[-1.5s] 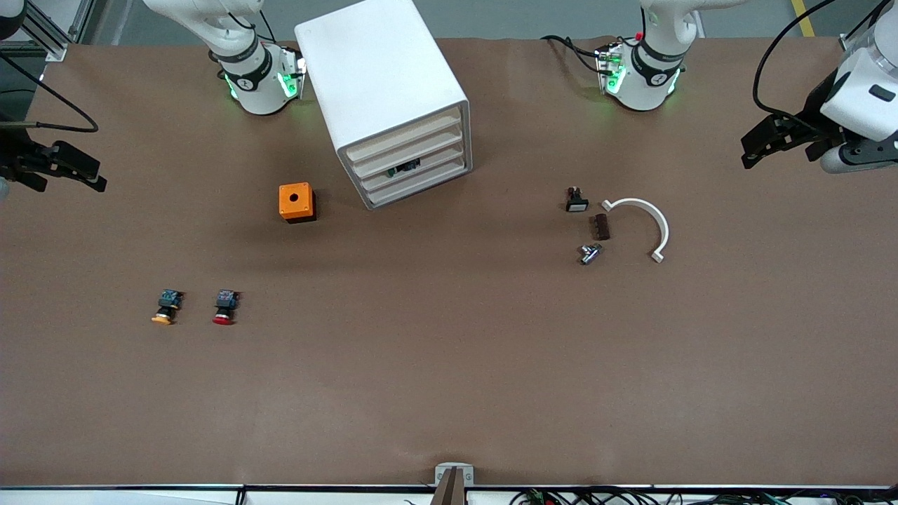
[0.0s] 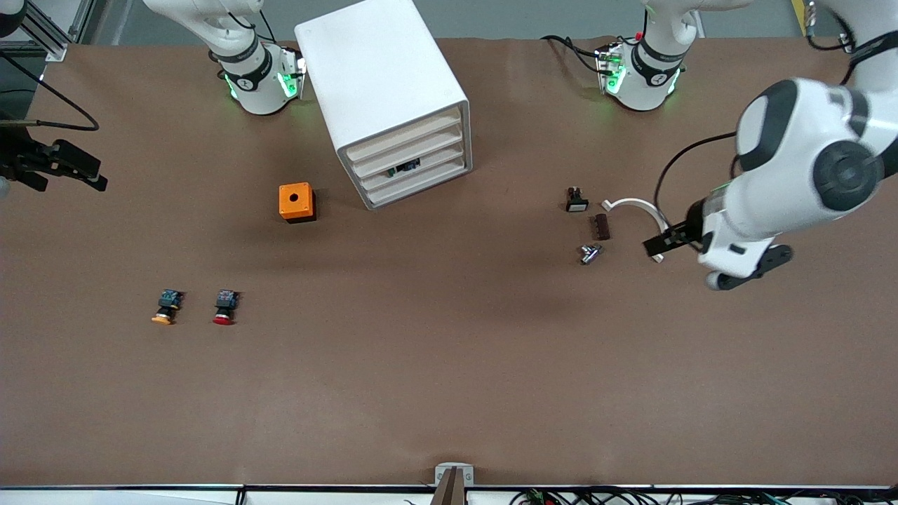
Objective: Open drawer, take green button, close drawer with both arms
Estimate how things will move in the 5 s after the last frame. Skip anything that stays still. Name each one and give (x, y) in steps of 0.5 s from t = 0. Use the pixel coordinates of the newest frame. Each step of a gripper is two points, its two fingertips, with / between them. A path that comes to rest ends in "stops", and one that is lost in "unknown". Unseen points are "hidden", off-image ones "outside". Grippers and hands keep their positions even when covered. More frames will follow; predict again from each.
green push button: (404, 168) (404, 168) (404, 168) (404, 168) (404, 168) (404, 168) (412, 183) (426, 216) (431, 229) stops
white drawer: (398, 143) (398, 143) (398, 143) (398, 143) (398, 143) (398, 143) (406, 158) (419, 188) (424, 199) stops
robot's left gripper: (649, 247)/(690, 227) (553, 261)/(575, 227) (499, 245)/(505, 208) (463, 221)/(459, 189) (437, 184)/(432, 167) (430, 167)/(426, 154) (436, 177)/(435, 172) (456, 220)/(455, 216) (460, 244)/(457, 227) (504, 285)/(498, 258) (567, 320)/(562, 277)
robot's right gripper: (49, 187)/(104, 187) (49, 186)/(104, 186) (52, 186)/(107, 185) (53, 184)/(108, 183) (65, 189)/(118, 188) (79, 227)/(127, 229) (115, 219)/(158, 238) (205, 208)/(237, 240) (307, 205)/(333, 240) (374, 203)/(395, 238) (412, 210)/(430, 242)

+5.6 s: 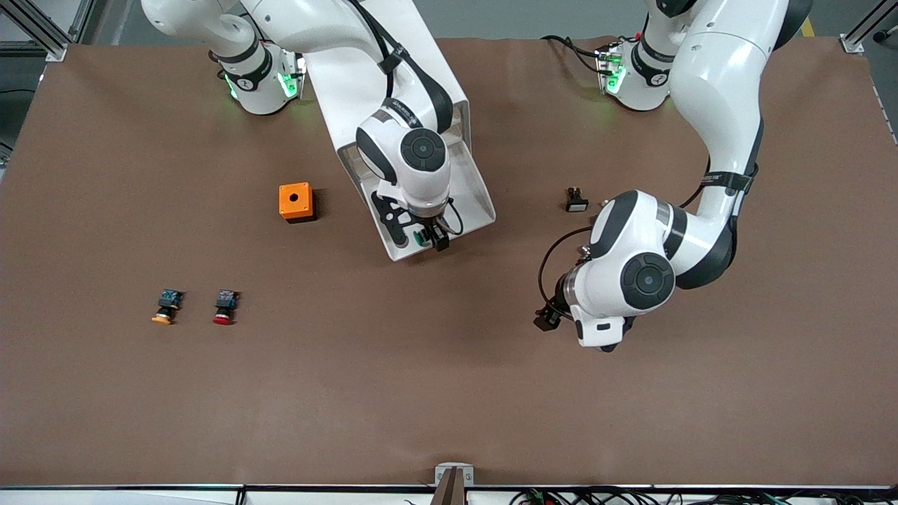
green push button: (431, 229) (424, 231) (417, 233) (322, 268) (274, 297) (264, 314) stops
white drawer: (424, 199) (424, 199) (424, 199) (421, 194) (411, 171) (398, 143) stops
robot's left gripper: (540, 313)/(564, 280) (502, 304)/(532, 277) (474, 289)/(504, 267) (447, 261)/(477, 240) (416, 223)/(445, 201) (401, 194)/(428, 173) (443, 256)/(465, 227) (535, 305)/(562, 271) (653, 274)/(693, 244) (732, 227)/(785, 210) (743, 167)/(802, 161)
robot's right gripper: (419, 213)/(437, 243) (427, 224)/(435, 238) (405, 223)/(417, 236) (300, 257)/(319, 264) (254, 307)/(271, 309) (255, 314)/(271, 316) (257, 312)/(273, 314) (248, 307)/(283, 311) (202, 297)/(244, 296) (130, 253)/(176, 254) (85, 213)/(136, 215)

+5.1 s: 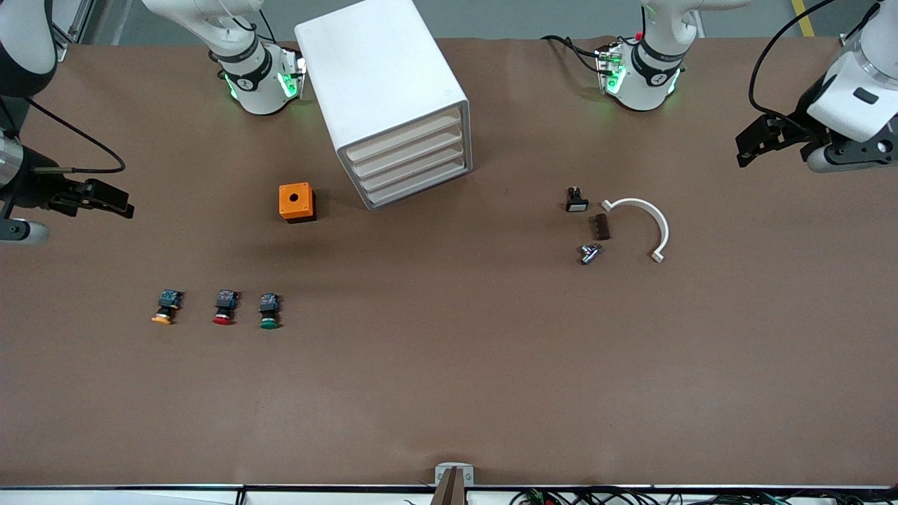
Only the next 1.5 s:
robot's right gripper: (80, 212)/(131, 213) (71, 218)/(124, 220) (65, 210)/(119, 212) (49, 192)/(102, 195)

